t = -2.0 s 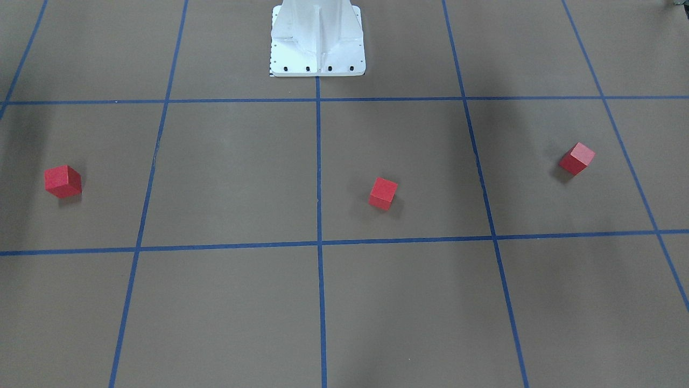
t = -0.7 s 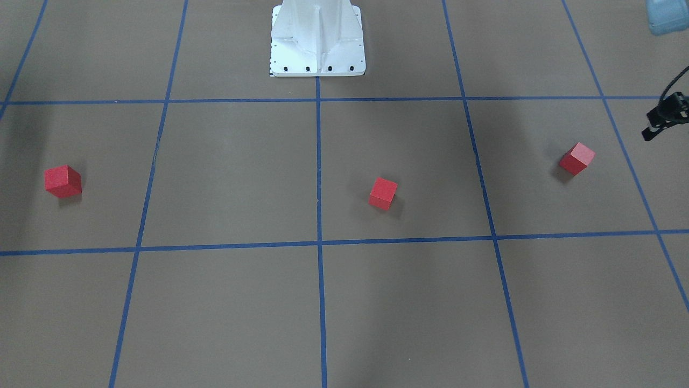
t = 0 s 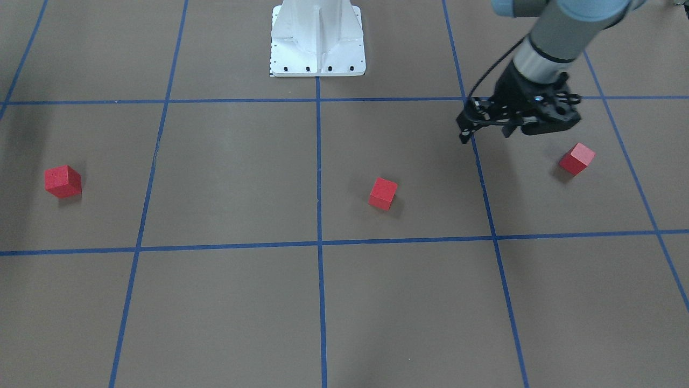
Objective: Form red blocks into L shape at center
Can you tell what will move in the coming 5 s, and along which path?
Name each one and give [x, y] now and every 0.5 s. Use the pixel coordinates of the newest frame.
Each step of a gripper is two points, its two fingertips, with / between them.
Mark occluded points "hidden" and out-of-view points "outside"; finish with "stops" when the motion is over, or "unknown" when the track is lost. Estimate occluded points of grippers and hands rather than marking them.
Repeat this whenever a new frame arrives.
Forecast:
robot's left gripper: [501, 136]/[462, 141] [427, 157]/[396, 176] [404, 171]/[377, 195] [396, 171]/[372, 196] [397, 176]/[373, 201] [392, 183]/[368, 209] [393, 185]/[369, 211] [393, 184]/[370, 210] [395, 184]/[372, 210] [394, 188]/[375, 209] [388, 187]/[373, 202]

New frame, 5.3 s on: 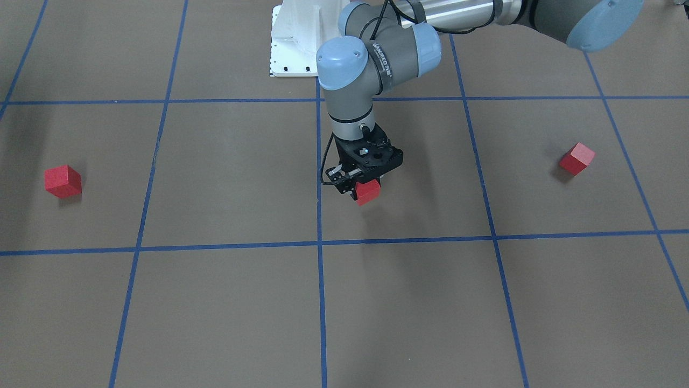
red cube block: [366, 191] [330, 203] [324, 214] [321, 224] stops
robot's left gripper: [376, 188]/[356, 198] [340, 205]/[317, 207] [328, 221]/[305, 222] [332, 227]/[309, 229] [332, 228]/[309, 229] [330, 226]/[307, 227] [329, 227]/[306, 228] [331, 227]/[306, 228] [337, 226]/[298, 228] [343, 223]/[299, 226] [406, 211]/[358, 214]
robot's right gripper: outside outside outside outside outside outside outside outside outside outside [6, 163]/outside

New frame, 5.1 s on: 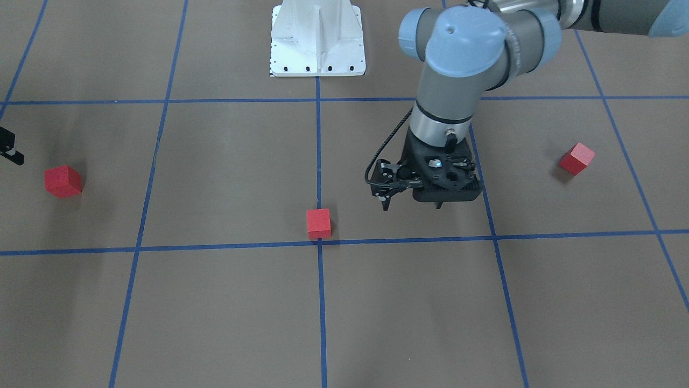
red cube block: [64, 181] [64, 181] [64, 181] [64, 181] [64, 181] [64, 181] [71, 183] [77, 184] [167, 185] [241, 176] [303, 161]
robot's left gripper: [429, 207]/[381, 208] [462, 203]/[414, 203] [467, 206]/[419, 205] [467, 207]/[420, 207] [467, 208]/[420, 208] [467, 209]/[420, 210] [467, 210]/[421, 211] [483, 215]/[435, 215] [543, 216]/[495, 215] [576, 216]/[528, 215] [583, 216]/[536, 215]
robot's right gripper: [20, 162]/outside [58, 161]/[15, 175] [67, 163]/[25, 176] [78, 165]/[38, 177] [77, 166]/[38, 178] [82, 174]/[44, 185] [77, 180]/[55, 187] [92, 181]/[69, 190] [170, 187]/[146, 197] [273, 166]/[250, 174] [314, 162]/[292, 167]

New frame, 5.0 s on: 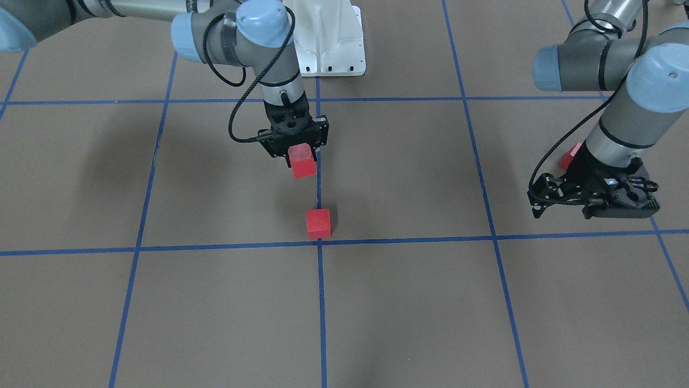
red cube block: [303, 161] [309, 177] [315, 193] [317, 197] [317, 200] [318, 202] [316, 205] [315, 207] stops
robot's right gripper: [314, 161]/[292, 167] [328, 179]/[306, 182] [328, 195]/[306, 198] [326, 199]/[305, 201] [328, 202]/[306, 204] [329, 204]/[307, 206] [327, 206]/[306, 208] [326, 208]/[304, 210] [325, 210]/[302, 212] [329, 209]/[295, 212] [332, 212]/[291, 215]

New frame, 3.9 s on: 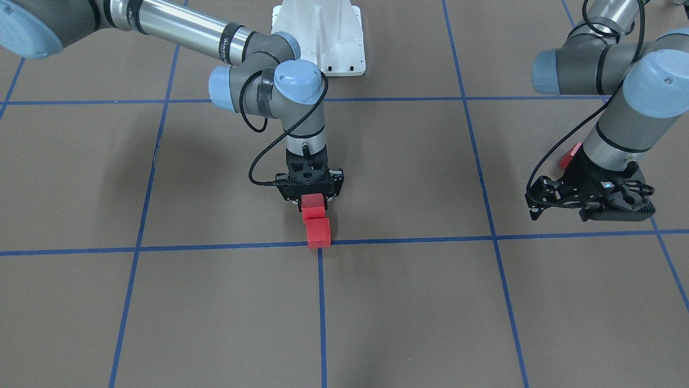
robot's left gripper: [580, 218]/[534, 217] [580, 218]/[534, 217] [582, 218]/[535, 217] [598, 197]/[554, 192] [626, 157]/[586, 158] [628, 144]/[600, 158] [625, 158]/[603, 175] [610, 159]/[588, 176] [605, 157]/[583, 174] [599, 154]/[577, 171] [590, 152]/[567, 168]
robot's right gripper: [325, 210]/[303, 212] [328, 210]/[297, 212] [332, 212]/[292, 215] [309, 212]/[267, 216] [223, 208]/[177, 216] [136, 204]/[86, 217] [113, 202]/[62, 216] stops

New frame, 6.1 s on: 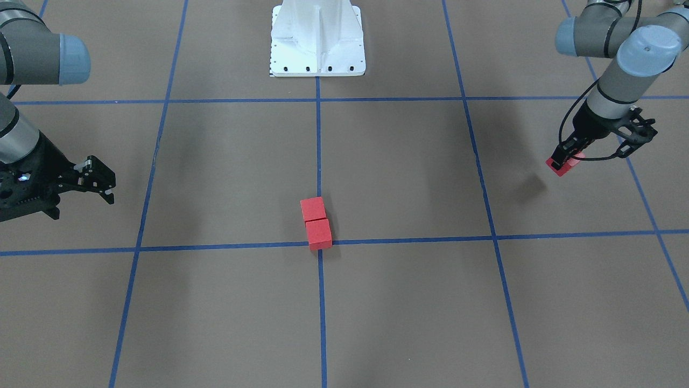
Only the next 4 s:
red cube block: [564, 160] [503, 189] [445, 216] [422, 222] [399, 227] [378, 232] [371, 238] [362, 239] [353, 238]
robot's left gripper: [570, 158]/[555, 168] [515, 185]/[502, 200] [447, 210]/[439, 230] [415, 212]/[410, 233] [384, 207]/[382, 229] [376, 222]/[378, 245] [367, 230]/[373, 252] [358, 227]/[363, 249] [346, 224]/[351, 246]
robot's right gripper: [111, 202]/[61, 216] [107, 203]/[56, 215] [89, 197]/[38, 207] [86, 183]/[37, 192] [101, 176]/[54, 187] [106, 173]/[60, 184] stops

